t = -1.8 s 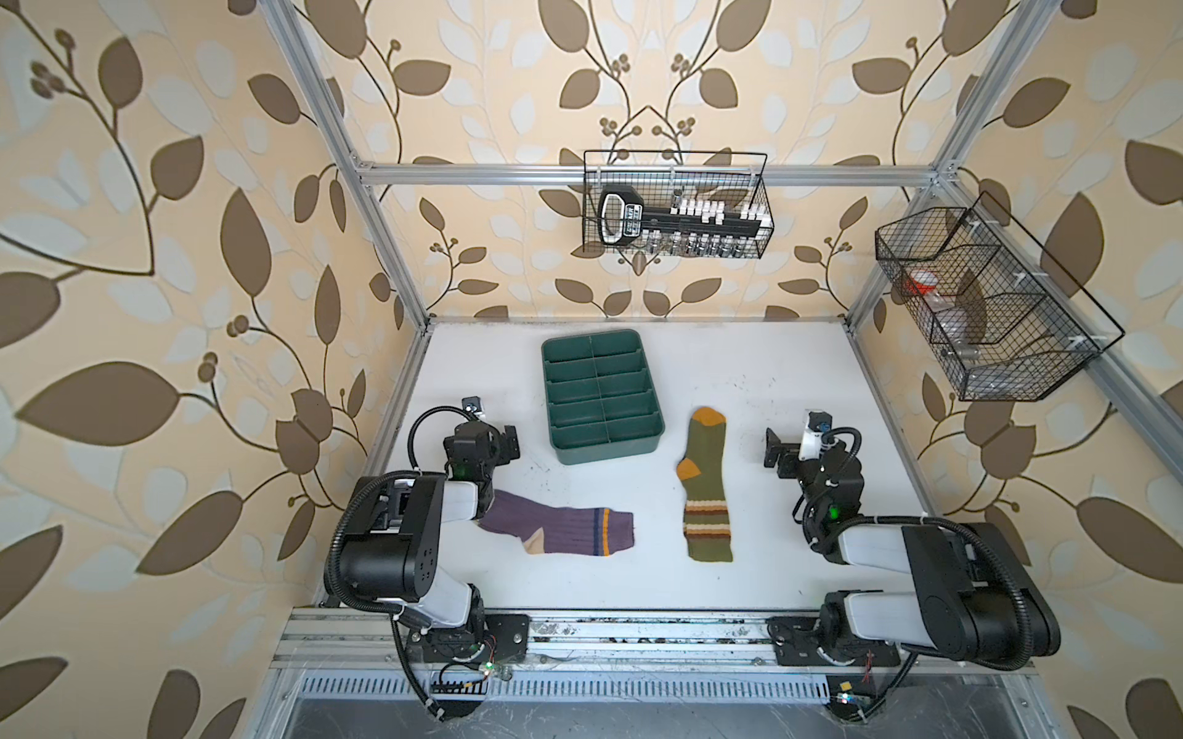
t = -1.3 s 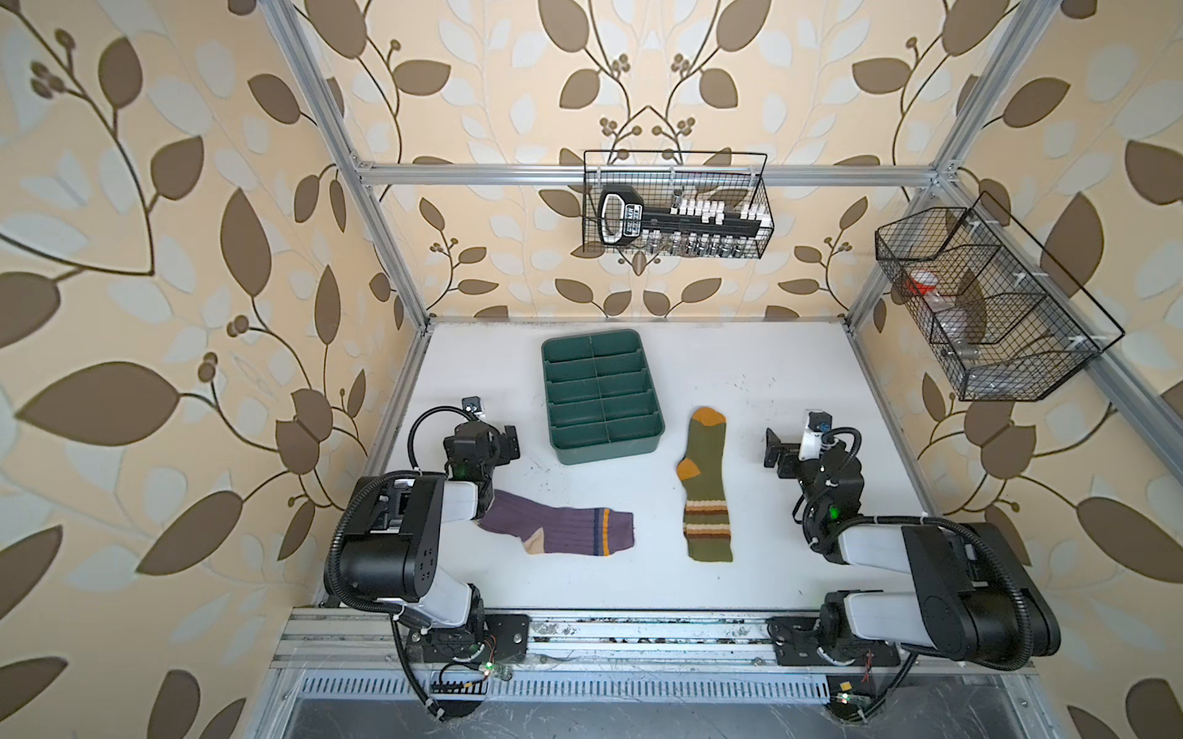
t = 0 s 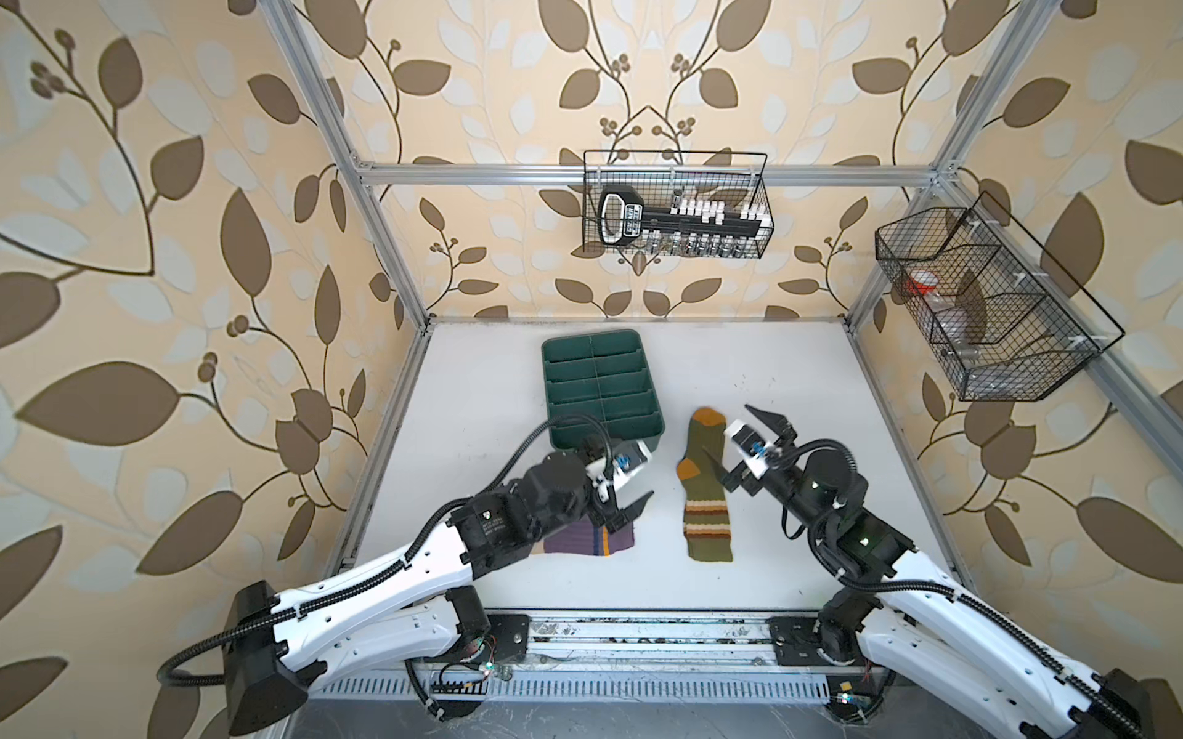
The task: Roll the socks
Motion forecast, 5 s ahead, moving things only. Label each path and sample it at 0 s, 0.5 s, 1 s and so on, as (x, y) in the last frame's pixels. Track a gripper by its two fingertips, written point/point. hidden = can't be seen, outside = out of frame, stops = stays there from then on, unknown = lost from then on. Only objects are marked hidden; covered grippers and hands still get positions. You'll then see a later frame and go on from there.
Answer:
robot's left gripper: (617, 440)/(647, 487) (616, 500)/(613, 551) (619, 503)/(616, 553) (632, 509)/(628, 557) (656, 512)/(652, 556) (663, 512)/(663, 550) (655, 524)/(647, 556) (675, 535)/(663, 558) (683, 540)/(673, 562) (693, 538)/(691, 552) (693, 544)/(693, 545)
robot's right gripper: (707, 446)/(748, 407) (740, 544)/(727, 498) (743, 567)/(724, 528) (727, 561)/(715, 532) (723, 554)/(722, 551) (723, 558)/(723, 556) (720, 551)/(719, 549) (715, 548)/(714, 547) (715, 551)/(715, 549) (715, 546)/(714, 545) (714, 542)/(713, 538)

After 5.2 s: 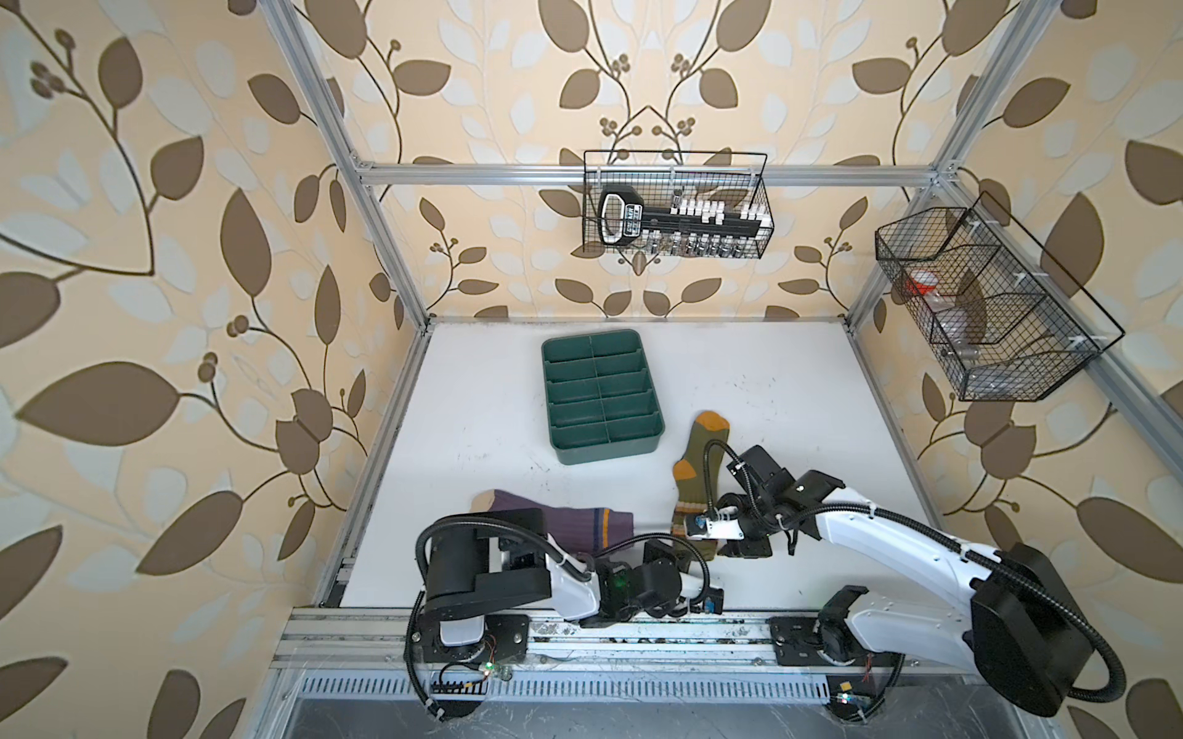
robot's left gripper: (687, 552)/(687, 554) (690, 547)/(690, 548) (690, 530)/(690, 532) (687, 528)/(688, 529) (683, 534)/(683, 536) (683, 534)/(683, 536) (681, 533)/(683, 538) (660, 474)/(671, 506) (622, 469)/(629, 509) (652, 536)/(642, 565) (680, 533)/(672, 561)
robot's right gripper: (720, 553)/(715, 526) (743, 478)/(751, 452) (768, 470)/(778, 441) (750, 540)/(740, 515) (723, 557)/(710, 531) (703, 540)/(694, 512) (696, 534)/(696, 532) (700, 546)/(700, 544) stops

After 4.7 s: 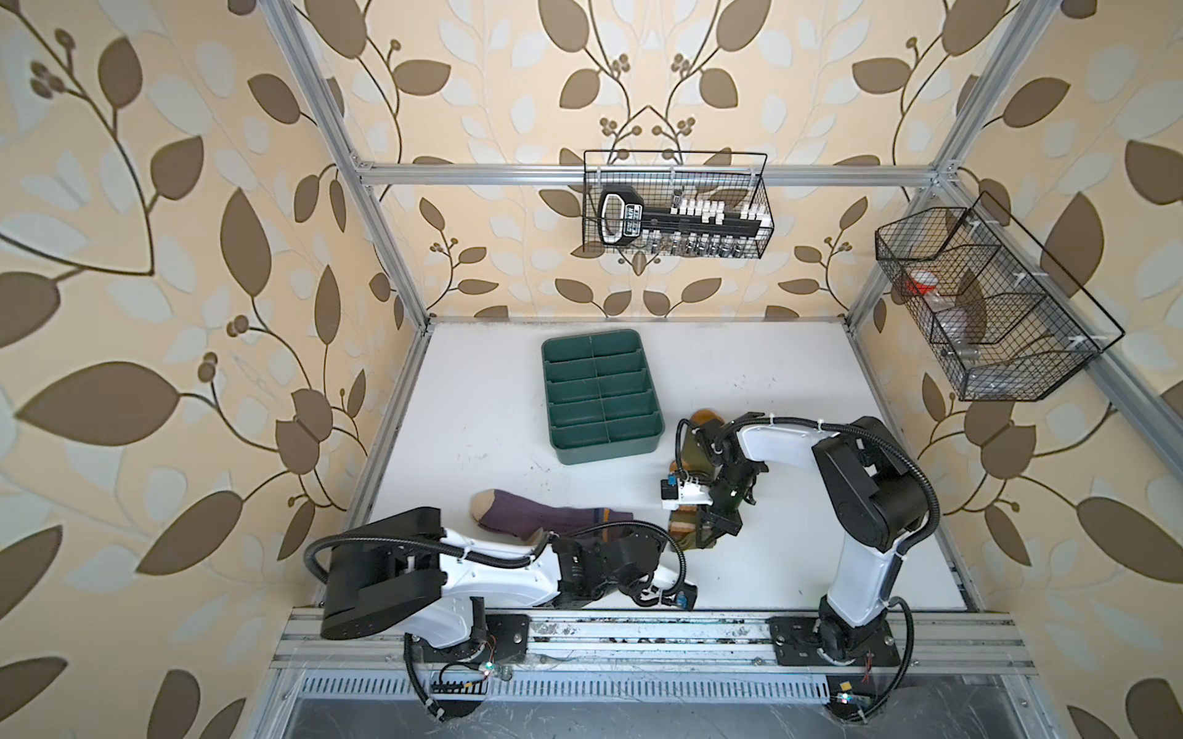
robot's left gripper: (666, 534)/(657, 562) (684, 533)/(679, 559) (683, 539)/(683, 540) (680, 531)/(680, 533) (691, 526)/(691, 528) (694, 532)/(695, 534) (697, 531)/(698, 533) (698, 532)/(698, 533) (698, 532)/(698, 533) (691, 518)/(699, 534) (645, 430)/(660, 458)
robot's right gripper: (699, 545)/(699, 544) (699, 545)/(699, 544) (699, 545)/(699, 544) (704, 524)/(705, 511) (756, 442)/(787, 407) (773, 515)/(791, 471) (743, 559)/(728, 522) (728, 543)/(716, 508) (710, 535)/(704, 514) (706, 531)/(705, 530) (702, 538)/(701, 537)

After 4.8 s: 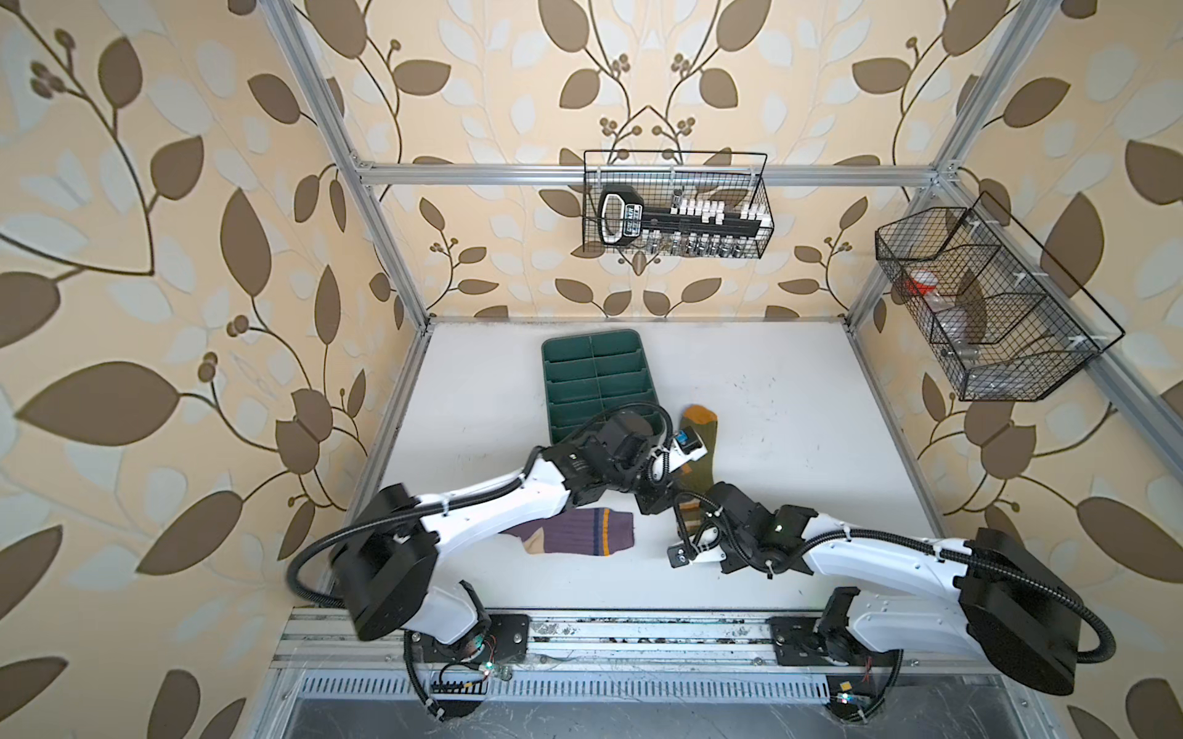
robot's left gripper: (681, 472)/(692, 495) (630, 443)/(641, 479) (660, 543)/(649, 567) (679, 538)/(675, 556) (688, 544)/(688, 546) (691, 547)/(691, 550) (691, 543)/(691, 546) stops
robot's right gripper: (706, 538)/(705, 536) (694, 541)/(694, 539) (691, 545)/(691, 544) (691, 548)/(691, 547) (698, 550)/(697, 547) (716, 548)/(711, 500) (773, 438)/(822, 406) (759, 522)/(774, 468) (719, 554)/(711, 516) (708, 542)/(706, 511) (706, 536)/(706, 533)

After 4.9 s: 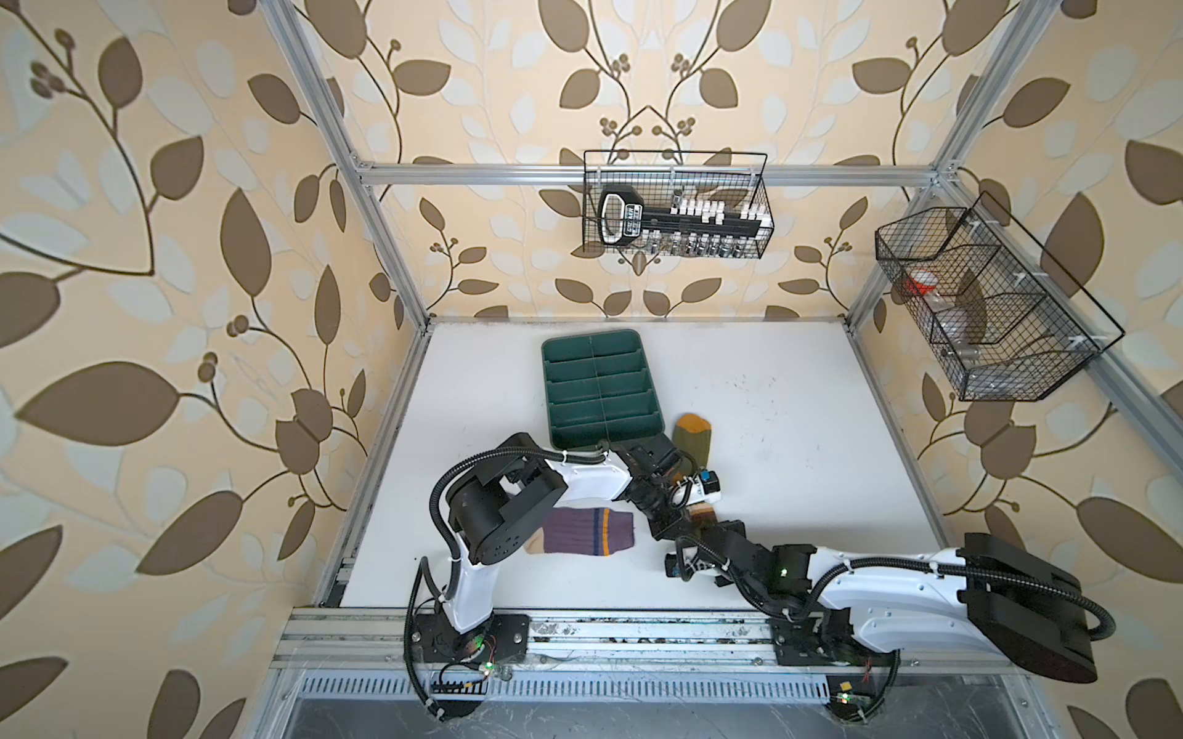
robot's left gripper: (693, 539)/(694, 542) (678, 483)/(688, 515) (614, 437)/(621, 483) (658, 557)/(639, 584) (688, 554)/(677, 577) (689, 549)/(685, 565) (689, 547)/(688, 549) (684, 542)/(683, 544) (676, 535)/(676, 537) (684, 550)/(684, 551) (689, 551)/(689, 553)
robot's right gripper: (706, 534)/(706, 531) (704, 552)/(704, 549) (705, 555)/(705, 553) (702, 555)/(702, 552) (696, 556)/(696, 553) (696, 554)/(696, 552) (698, 550)/(698, 548) (709, 548)/(707, 530) (758, 472)/(768, 453) (768, 512)/(772, 490) (737, 569)/(726, 547)

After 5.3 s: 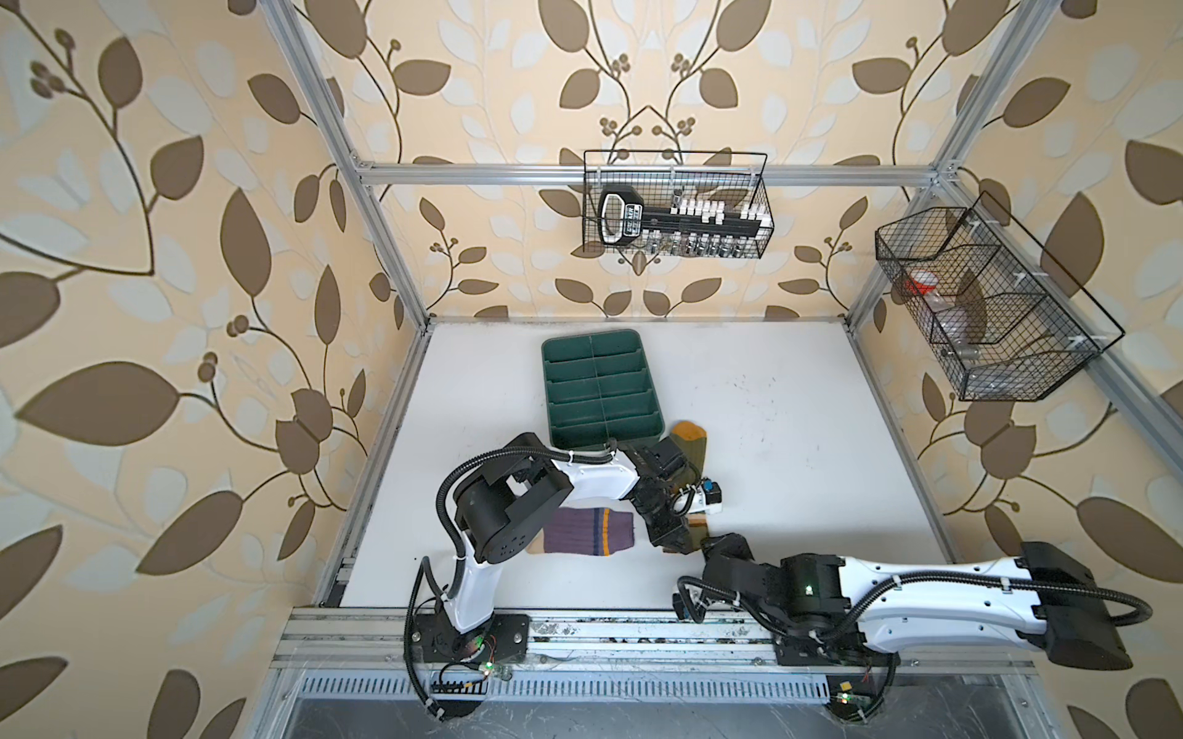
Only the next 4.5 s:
olive green sock with orange toe: (686, 488) (686, 488) (684, 491) (684, 503) (685, 514) (689, 512) stops
robot's left gripper: (689, 551)/(689, 552) (689, 551)/(689, 552) (688, 553)/(688, 554) (679, 502)/(685, 531) (603, 461)/(612, 505) (651, 556)/(633, 589) (681, 557)/(672, 587) (687, 559)/(684, 575) (687, 561)/(687, 564) (688, 560)/(688, 563)
robot's right gripper: (714, 563)/(704, 540) (707, 558)/(698, 534) (698, 544)/(697, 541) (700, 557)/(699, 555) (702, 577)/(702, 574) (704, 570)/(704, 569) (703, 572)/(703, 570) (702, 570)/(701, 568) (703, 568)/(701, 557) (728, 526)/(739, 477)

